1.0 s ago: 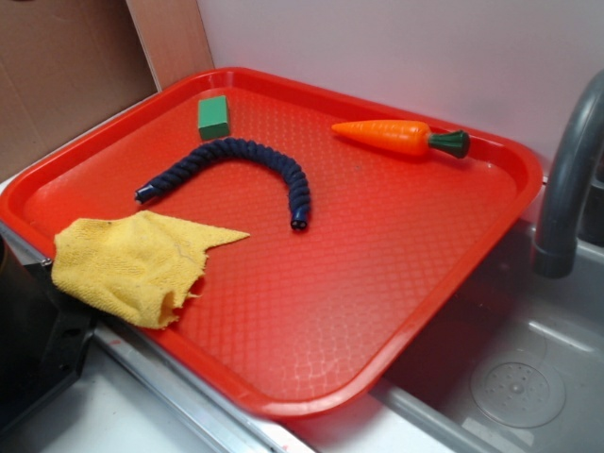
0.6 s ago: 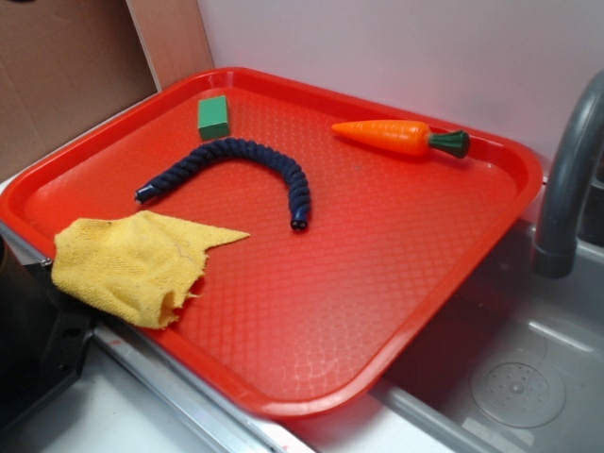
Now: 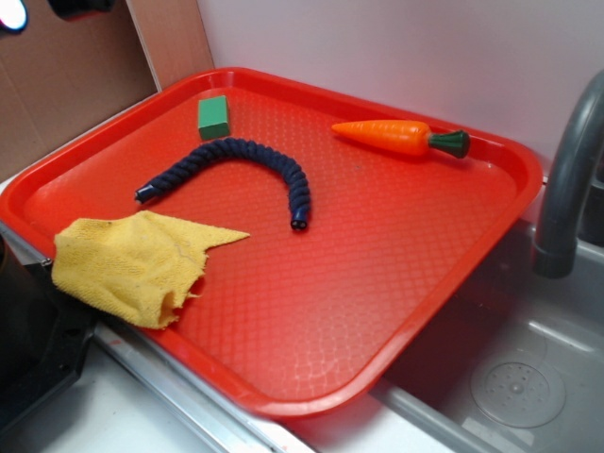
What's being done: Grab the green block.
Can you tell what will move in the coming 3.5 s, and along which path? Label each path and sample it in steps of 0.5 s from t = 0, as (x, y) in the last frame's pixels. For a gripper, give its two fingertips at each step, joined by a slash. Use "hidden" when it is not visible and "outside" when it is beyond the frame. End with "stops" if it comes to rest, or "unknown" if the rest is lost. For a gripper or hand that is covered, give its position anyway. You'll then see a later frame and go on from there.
green block: (213, 117) (213, 117) (213, 117) (214, 117) (215, 116) (213, 120) (188, 65) (164, 8)
robot's right gripper: (21, 48)/(91, 31) (91, 95)/(162, 69) (160, 124)/(223, 101) (181, 129)/(239, 110) (192, 132)/(246, 116) (197, 135)/(237, 122) (191, 94)/(237, 82) (157, 36)/(207, 27)

